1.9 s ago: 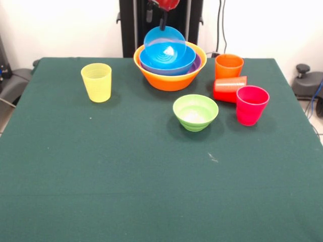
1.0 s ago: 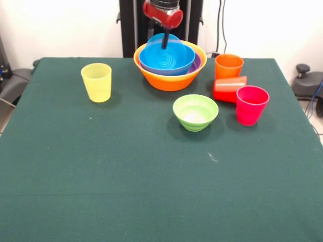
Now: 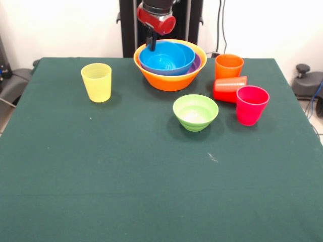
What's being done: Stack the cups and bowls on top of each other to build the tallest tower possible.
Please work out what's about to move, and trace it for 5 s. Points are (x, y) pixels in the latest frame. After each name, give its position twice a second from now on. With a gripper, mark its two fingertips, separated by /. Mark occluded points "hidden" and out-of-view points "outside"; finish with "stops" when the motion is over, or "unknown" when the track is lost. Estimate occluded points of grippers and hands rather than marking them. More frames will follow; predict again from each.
small blue bowl: (165, 57) (165, 57) (167, 60) (168, 62) stops
gripper: (151, 49)/(151, 49) (151, 50)/(151, 50) (151, 50)/(151, 50) (156, 52)/(146, 46) (156, 52)/(146, 46) (157, 66)/(147, 59) (155, 91)/(144, 84) (153, 97)/(143, 89) (165, 98)/(154, 90) (184, 100)/(173, 93) (187, 104)/(176, 96)

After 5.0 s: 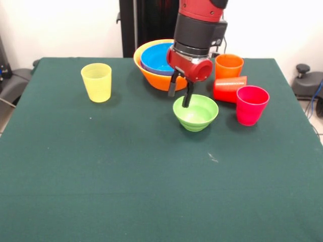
green bowl: (195, 112) (195, 112) (198, 106) (203, 105) stops
gripper: (183, 105)/(172, 97) (171, 111)/(162, 102) (180, 118)/(170, 109) (190, 120)/(178, 111) (188, 114)/(176, 105) (187, 91)/(175, 83) (179, 94)/(168, 85) (190, 100)/(179, 92) (201, 100)/(189, 93) (200, 101)/(188, 94) (199, 103)/(187, 96)

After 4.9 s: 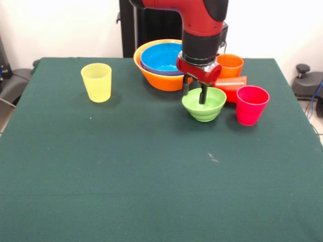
green bowl: (204, 104) (203, 104) (206, 106) (208, 107) (209, 107) (202, 107) (199, 107) (193, 94) (178, 70) (174, 51) (181, 38)
gripper: (199, 103)/(187, 96) (200, 103)/(187, 96) (198, 103)/(186, 96) (196, 102)/(184, 95) (196, 102)/(184, 95) (185, 97)/(185, 97) (181, 96)/(181, 96) (180, 82)/(180, 82) (167, 56)/(167, 56) (161, 33)/(161, 33) (172, 21)/(172, 21)

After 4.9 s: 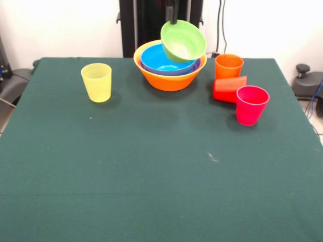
green bowl: (184, 41) (170, 24) (163, 23) (177, 26) (183, 29) (173, 35) (168, 55) stops
gripper: (171, 23)/(171, 23) (163, 8)/(163, 8) (154, 5)/(154, 5) (172, 11)/(172, 11) (173, 14)/(173, 14) (164, 15)/(164, 15) (168, 17)/(157, 11) (167, 17)/(156, 11) (164, 17)/(154, 12) (170, 23)/(158, 17) (167, 32)/(156, 26)

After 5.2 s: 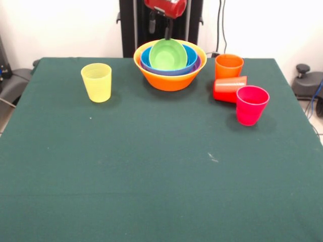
small blue bowl: (168, 63) (168, 63) (168, 63) (168, 62) (165, 59) (156, 55) (155, 55) (165, 57) (168, 57) stops
large blue bowl: (169, 61) (169, 61) (169, 61) (169, 61) (165, 58) (156, 53) (155, 54) (165, 55) (169, 55) stops
purple bowl: (171, 66) (171, 66) (171, 66) (170, 65) (169, 63) (162, 57) (161, 57) (170, 60) (173, 60) stops
large orange bowl: (170, 66) (170, 66) (170, 66) (170, 65) (168, 64) (162, 59) (161, 59) (169, 60) (173, 60) stops
green bowl: (168, 55) (168, 55) (168, 55) (168, 55) (163, 55) (154, 52) (153, 52) (163, 55) (167, 55) stops
gripper: (166, 39)/(155, 34) (167, 48)/(155, 43) (166, 49)/(154, 44) (159, 48)/(148, 42) (154, 53)/(144, 47) (152, 54)/(142, 48) (153, 54)/(142, 48) (151, 54)/(141, 48) (157, 57)/(145, 52) (165, 55)/(153, 50) (163, 51)/(151, 45)

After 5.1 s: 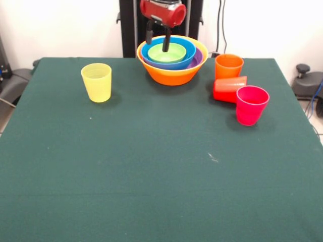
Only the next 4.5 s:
gripper: (159, 53)/(147, 47) (118, 69)/(108, 62) (87, 83)/(79, 75) (88, 85)/(80, 77) (95, 86)/(86, 79) (98, 87)/(89, 79) (105, 85)/(95, 77) (112, 81)/(103, 74) (116, 87)/(107, 79) (118, 89)/(111, 83)

